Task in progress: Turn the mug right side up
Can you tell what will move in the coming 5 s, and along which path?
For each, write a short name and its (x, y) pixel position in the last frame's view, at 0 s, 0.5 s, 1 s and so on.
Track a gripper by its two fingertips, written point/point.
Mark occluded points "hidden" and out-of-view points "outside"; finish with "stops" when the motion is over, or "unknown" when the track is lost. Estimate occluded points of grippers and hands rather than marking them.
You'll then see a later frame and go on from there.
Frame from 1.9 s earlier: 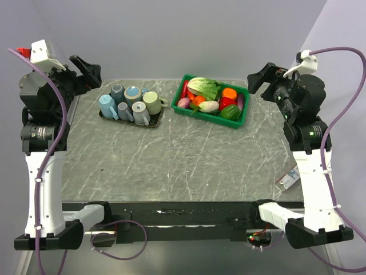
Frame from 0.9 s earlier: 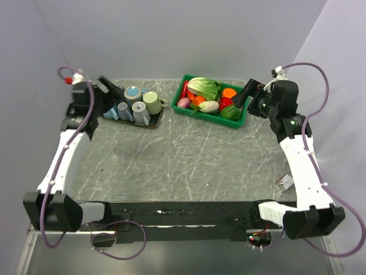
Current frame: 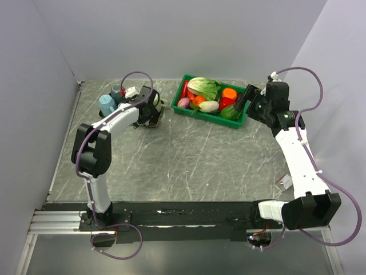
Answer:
pale grey footed mug: (141, 113) (141, 113) (141, 113) (141, 113) (146, 111) (151, 108) (158, 104) (167, 95) (174, 82) (177, 81) (178, 82)
robot's left gripper: (137, 124)/(150, 115) (139, 122)/(149, 117) (139, 119)/(146, 115) (142, 118)/(144, 117) (142, 118)/(144, 117) (145, 117)/(146, 116) (152, 104)/(153, 103) (163, 103)/(164, 101) (172, 89)/(172, 88) (173, 90)/(173, 88) (175, 91)/(176, 89)
robot's right gripper: (235, 106)/(252, 114) (236, 112)/(253, 120) (237, 114)/(254, 122) (237, 114)/(254, 122) (238, 114)/(256, 122) (234, 107)/(251, 118) (223, 107)/(236, 117) (191, 109)/(198, 121) (173, 101)/(180, 112) (175, 88)/(178, 96) (178, 90)/(178, 92)

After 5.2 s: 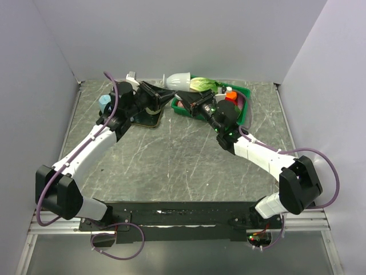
pale grey footed mug: (178, 82) (178, 105) (173, 134) (156, 153) (145, 161) stops
robot's left gripper: (175, 94)/(175, 92) (167, 103)/(174, 89) (137, 114)/(150, 101) (123, 115)/(136, 101) (124, 122)/(137, 109) (120, 125)/(134, 112) (120, 126)/(134, 114) (125, 124)/(135, 113) (125, 115)/(132, 108) (126, 115)/(131, 111) (128, 115)/(129, 114)
robot's right gripper: (178, 92)/(178, 94) (198, 105)/(200, 107) (181, 143)/(184, 143) (160, 162)/(162, 160) (152, 170)/(154, 168) (145, 176)/(158, 164) (158, 150)/(176, 140) (178, 139)/(197, 134) (185, 137)/(204, 133) (189, 137)/(208, 134) (192, 136)/(211, 134)

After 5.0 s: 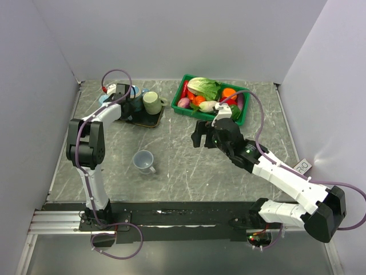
small grey-blue patterned mug: (125, 112) (132, 104) (153, 74) (169, 65) (169, 64) (168, 63) (171, 63) (172, 64) (179, 79) (180, 122) (173, 157)
robot's left gripper: (128, 115)/(129, 114) (132, 105)/(134, 104) (154, 80)/(154, 78) (166, 75)/(165, 75) (167, 77)/(167, 77) (167, 77)/(167, 77) (170, 77)/(170, 77) (171, 77)/(170, 79) (158, 90)/(169, 84) (123, 105)/(138, 93) (122, 109)/(137, 97)
robot's right gripper: (192, 136)/(211, 134) (188, 129)/(206, 128) (176, 111)/(187, 113) (171, 87)/(174, 89) (175, 79)/(176, 77) (171, 78)/(171, 77) (168, 80)/(168, 80) (169, 81)/(169, 81) (188, 85)/(189, 85) (178, 153)/(180, 151) (177, 167)/(179, 165)

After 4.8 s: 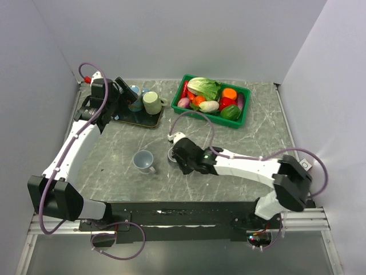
small grey-blue patterned mug: (175, 156) (170, 159) hidden hidden (168, 160) stops
light blue faceted mug: (108, 107) hidden hidden hidden (108, 107) (108, 107) (108, 107) (108, 107) (108, 107) (109, 106) (125, 80)
robot's left gripper: (122, 107)/(136, 95) (122, 112)/(137, 100) (123, 118)/(138, 106) (119, 120)/(134, 108) (108, 121)/(123, 110) (108, 112)/(120, 105) (109, 116)/(118, 111) (110, 115)/(116, 111) (112, 113)/(114, 112) (111, 111)/(113, 110) (117, 86)/(119, 84)
robot's right gripper: (181, 167)/(183, 166) (175, 167)/(177, 166) (174, 170)/(176, 168) (168, 171)/(182, 162) (176, 145)/(195, 138) (184, 141)/(203, 136) (187, 140)/(206, 136) (187, 139)/(206, 136) (188, 141)/(207, 139) (188, 140)/(207, 138) (181, 134)/(198, 133)

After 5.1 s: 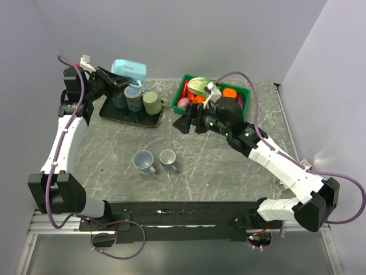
light blue faceted mug: (129, 72) (151, 59) (164, 60) (167, 62) (166, 62) (169, 66) (182, 83) (205, 112) (194, 141) (192, 153) (189, 155)
robot's left gripper: (130, 81)/(130, 79) (148, 70)/(148, 68) (161, 73)/(161, 72) (166, 76)/(166, 76) (167, 79)/(167, 79) (168, 82)/(167, 83) (160, 81)/(171, 79) (147, 93)/(163, 86) (145, 96)/(161, 88) (141, 99)/(158, 91) (137, 106)/(154, 98)
robot's right gripper: (174, 124)/(190, 121) (167, 95)/(175, 94) (167, 87)/(172, 86) (169, 82)/(171, 82) (166, 83)/(167, 83) (167, 84)/(168, 85) (191, 87)/(193, 87) (206, 124)/(209, 124) (196, 154)/(199, 153) (195, 165)/(198, 164) (188, 165)/(191, 164)

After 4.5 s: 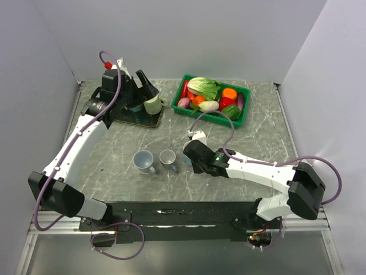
pale green mug: (153, 103) (153, 103) (153, 103) (153, 103) (153, 103) (152, 103) (151, 104) (150, 107) (147, 111) (144, 113) (143, 113)
robot's left gripper: (140, 99)/(157, 91) (137, 107)/(154, 99) (137, 107)/(154, 99) (138, 109)/(155, 101) (145, 110)/(156, 97) (156, 106)/(163, 90) (156, 113)/(161, 98) (157, 113)/(161, 101) (153, 119)/(156, 111) (147, 118)/(152, 110) (148, 116)/(149, 114)
robot's right gripper: (195, 166)/(198, 165) (188, 165)/(191, 164) (184, 168)/(192, 166) (182, 167)/(201, 163) (200, 144)/(221, 145) (213, 143)/(234, 146) (222, 145)/(243, 148) stops

